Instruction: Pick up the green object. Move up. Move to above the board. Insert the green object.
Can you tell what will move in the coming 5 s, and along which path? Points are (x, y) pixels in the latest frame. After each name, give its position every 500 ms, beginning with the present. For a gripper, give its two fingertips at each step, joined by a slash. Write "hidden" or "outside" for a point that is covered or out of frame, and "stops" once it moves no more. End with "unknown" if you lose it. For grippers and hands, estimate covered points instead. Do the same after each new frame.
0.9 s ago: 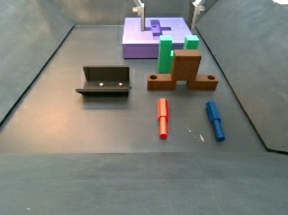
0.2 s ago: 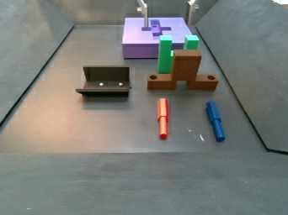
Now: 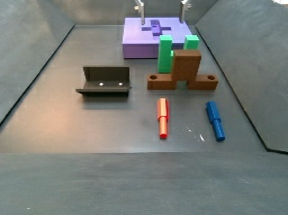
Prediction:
green U-shaped block: (177, 56) (177, 56) (177, 56) (177, 56) (177, 56) (176, 55) (177, 55) (179, 52) (183, 31) (186, 10) hidden
gripper: (143, 22)/(179, 21) (141, 27)/(174, 26) (143, 36)/(174, 34) (145, 42)/(174, 40) (147, 49)/(176, 46) (154, 48)/(167, 47) (156, 50)/(169, 49) (157, 50)/(170, 49) (156, 46)/(169, 45) (159, 8)/(174, 7) outside

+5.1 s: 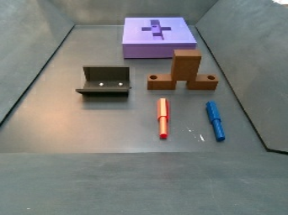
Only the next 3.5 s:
green U-shaped block: hidden hidden hidden hidden (154, 7) (157, 13) (159, 17) (158, 22)
gripper: outside outside outside outside outside (139, 5)/(150, 5) (141, 7)/(152, 8) (141, 14)/(152, 14)

